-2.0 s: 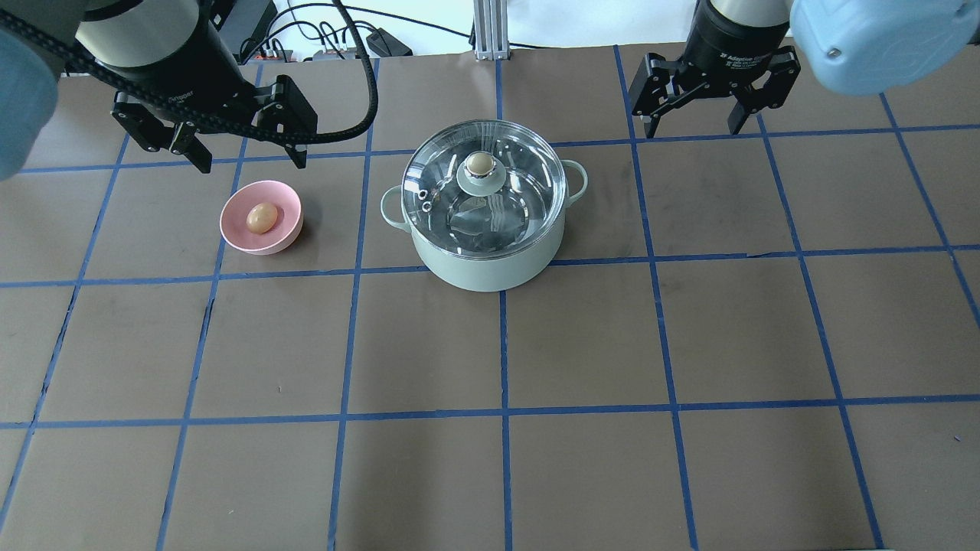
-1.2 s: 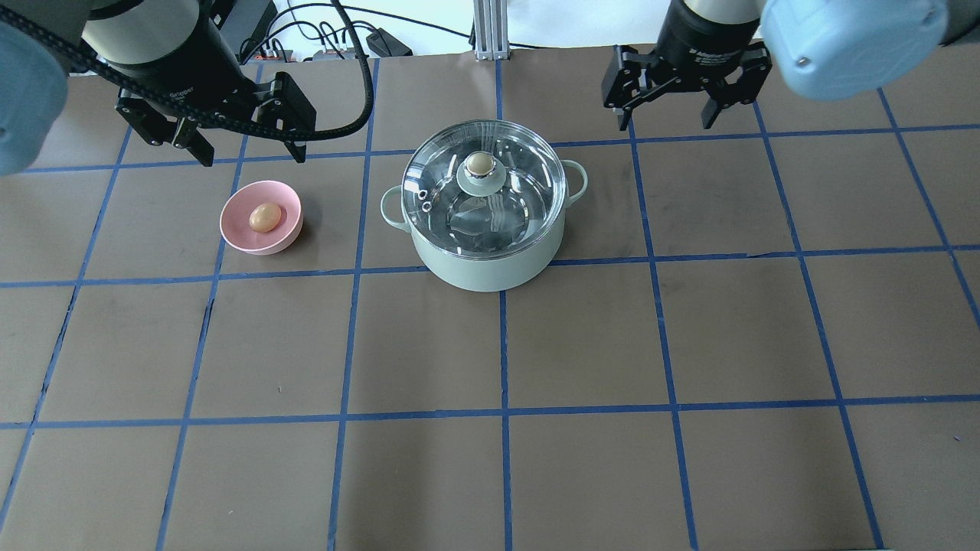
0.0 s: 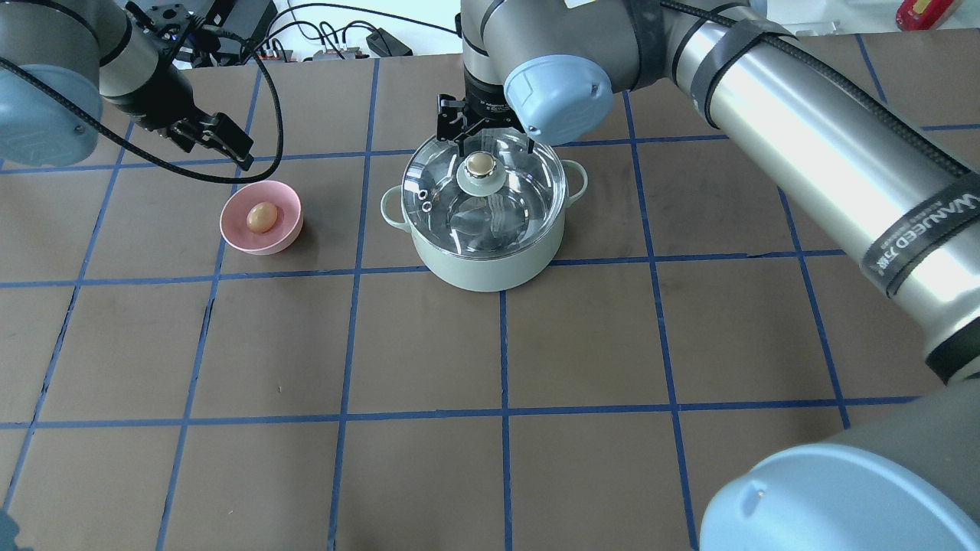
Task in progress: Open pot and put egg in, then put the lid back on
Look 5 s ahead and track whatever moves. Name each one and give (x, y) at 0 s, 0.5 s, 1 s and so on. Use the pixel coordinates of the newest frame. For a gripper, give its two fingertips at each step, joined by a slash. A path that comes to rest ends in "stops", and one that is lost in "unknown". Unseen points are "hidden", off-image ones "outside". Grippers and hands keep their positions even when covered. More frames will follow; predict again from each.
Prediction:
robot's left gripper: (197, 144)/(251, 160) (199, 173)/(251, 182) (214, 178)/(266, 183) (222, 186)/(272, 191) (236, 202)/(281, 206) (244, 215)/(288, 219) (247, 216)/(290, 219) (258, 220)/(287, 222) (262, 222)/(285, 223) (258, 216)/(282, 218) (254, 211)/(278, 211)
robot's right gripper: (463, 155)/(525, 153) (458, 157)/(518, 156) (458, 162)/(510, 162) (469, 167)/(498, 166) (470, 163)/(499, 161) (478, 168)/(505, 166) (489, 171)/(489, 171) (514, 151)/(514, 151) (526, 151)/(532, 150) (503, 156)/(556, 150) (480, 156)/(543, 151)

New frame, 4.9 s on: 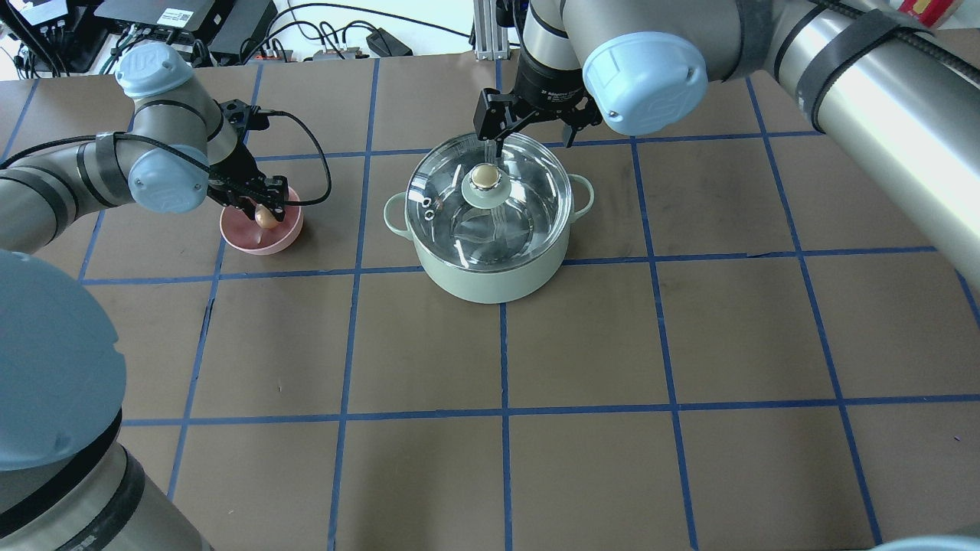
glass pot lid: (488, 199) (488, 199) (488, 199) (488, 199) (490, 196) (579, 177) (715, 144) (753, 145) (775, 146) (769, 148) (761, 143)
brown egg: (265, 214) (250, 203) (242, 194) (242, 194) (244, 194) (275, 177) (367, 168) (432, 184) (477, 197) (483, 202) (488, 210)
robot's left gripper: (255, 212)/(279, 213) (238, 201)/(264, 202) (234, 194)/(260, 196) (234, 193)/(260, 195) (234, 193)/(260, 195) (249, 183)/(277, 185) (343, 167)/(373, 167) (445, 188)/(475, 189) (466, 200)/(494, 199) (473, 212)/(501, 210) (476, 214)/(504, 213)
robot's right gripper: (486, 156)/(549, 150) (455, 168)/(516, 164) (458, 181)/(517, 176) (464, 188)/(505, 185) (466, 187)/(499, 185) (547, 165)/(584, 160) (698, 123)/(738, 120) (755, 122)/(796, 118) (749, 129)/(790, 126) (743, 129)/(784, 126) (740, 124)/(779, 120)

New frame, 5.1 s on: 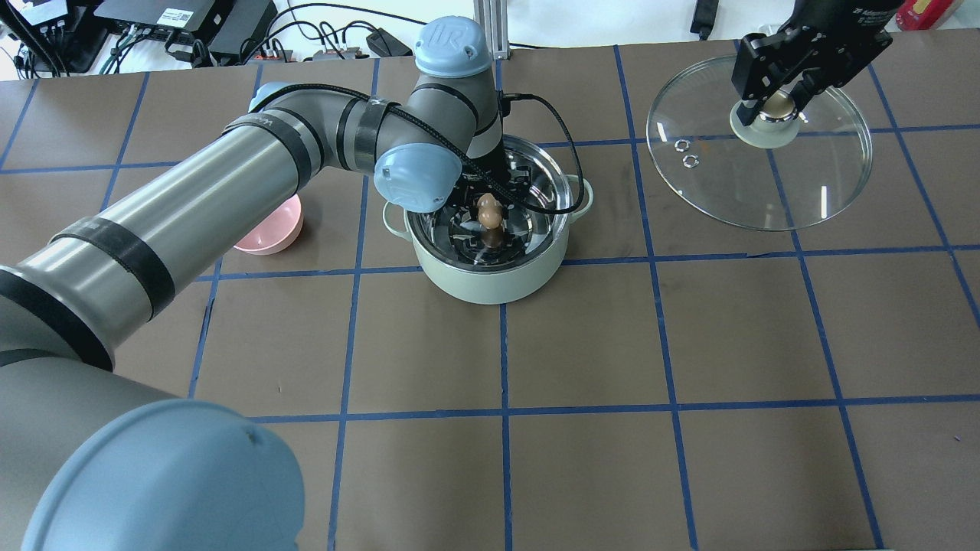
glass pot lid: (759, 142) (755, 141) (739, 139) (722, 141) (656, 153) (565, 174) (514, 194) (492, 202) stops
robot's left gripper: (477, 214)/(504, 212) (474, 217)/(508, 215) (467, 200)/(514, 198) (433, 153)/(491, 149) (343, 145)/(415, 142) (293, 169)/(374, 171) (279, 174)/(360, 180) (271, 172)/(352, 179) (247, 159)/(328, 163) (219, 153)/(300, 152) (216, 156)/(297, 154)
robot's right gripper: (740, 124)/(779, 119) (730, 121)/(768, 117) (724, 122)/(761, 118) (708, 125)/(744, 122) (645, 134)/(681, 129) (524, 168)/(557, 158) (478, 188)/(509, 177) (472, 191)/(502, 180) stops

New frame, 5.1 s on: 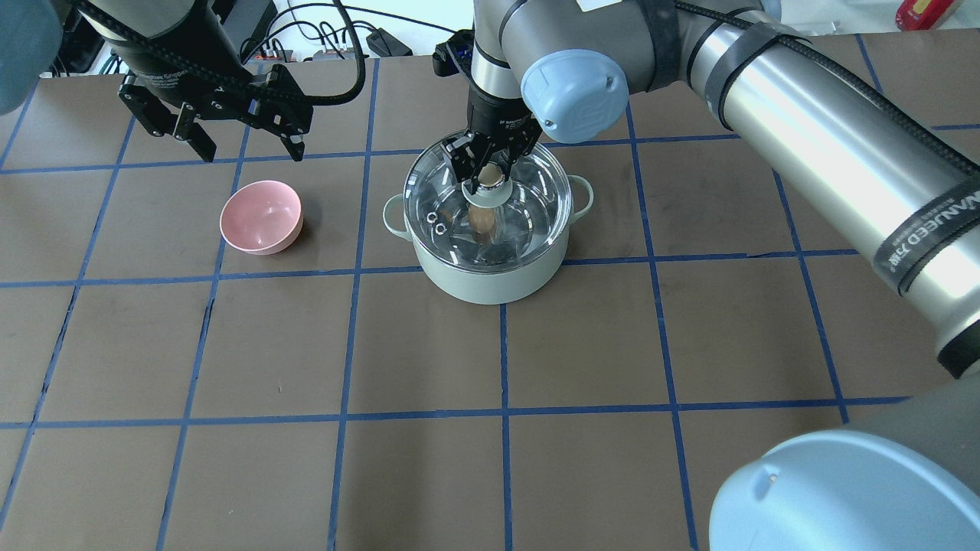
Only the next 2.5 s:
brown egg: (482, 216) (484, 217) (509, 216) (533, 219) stops
robot's right gripper: (469, 194)/(498, 183) (471, 196)/(500, 185) (463, 192)/(505, 177) (466, 188)/(523, 169) (588, 148)/(656, 135) (707, 129)/(786, 128)

